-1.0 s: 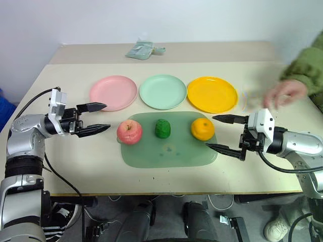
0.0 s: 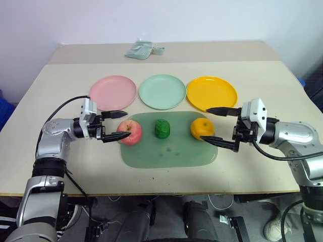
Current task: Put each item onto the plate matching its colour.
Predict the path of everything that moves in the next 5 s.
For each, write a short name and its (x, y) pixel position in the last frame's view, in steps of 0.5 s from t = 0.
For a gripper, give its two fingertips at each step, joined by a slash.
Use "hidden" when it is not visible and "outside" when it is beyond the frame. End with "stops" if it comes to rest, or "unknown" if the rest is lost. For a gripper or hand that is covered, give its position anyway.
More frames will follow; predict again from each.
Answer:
red apple: (129, 132) (131, 126) (116, 91) (110, 86) (108, 89) (107, 92) stops
green pepper: (162, 129) (162, 129) (162, 129) (162, 129) (162, 129) (162, 129) (159, 116) (154, 95) (150, 80) (150, 89) (149, 98)
left gripper: (128, 113)/(131, 133) (131, 112)/(136, 128) (112, 81)/(123, 88) (110, 80)/(122, 88) (120, 89)/(128, 101) (130, 97)/(134, 114) (139, 94)/(144, 111) (142, 83)/(152, 96) (142, 77)/(153, 86) (138, 94)/(144, 109) (134, 111)/(134, 132)
right gripper: (206, 110)/(199, 137) (205, 107)/(197, 133) (198, 91)/(186, 116) (189, 86)/(176, 109) (182, 91)/(170, 114) (175, 96)/(163, 118) (180, 93)/(168, 115) (188, 90)/(176, 111) (194, 90)/(182, 111) (198, 101)/(187, 121) (201, 112)/(192, 132)

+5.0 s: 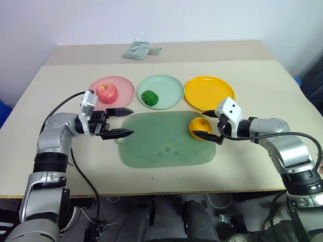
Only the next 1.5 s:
yellow-orange fruit: (200, 129) (203, 109) (207, 85) (204, 92)
left gripper: (134, 111)/(134, 132) (137, 108)/(140, 128) (141, 101)/(149, 119) (144, 100)/(151, 119)
right gripper: (201, 112)/(192, 132) (204, 101)/(194, 113) (208, 78)/(197, 82) (205, 82)/(194, 82)

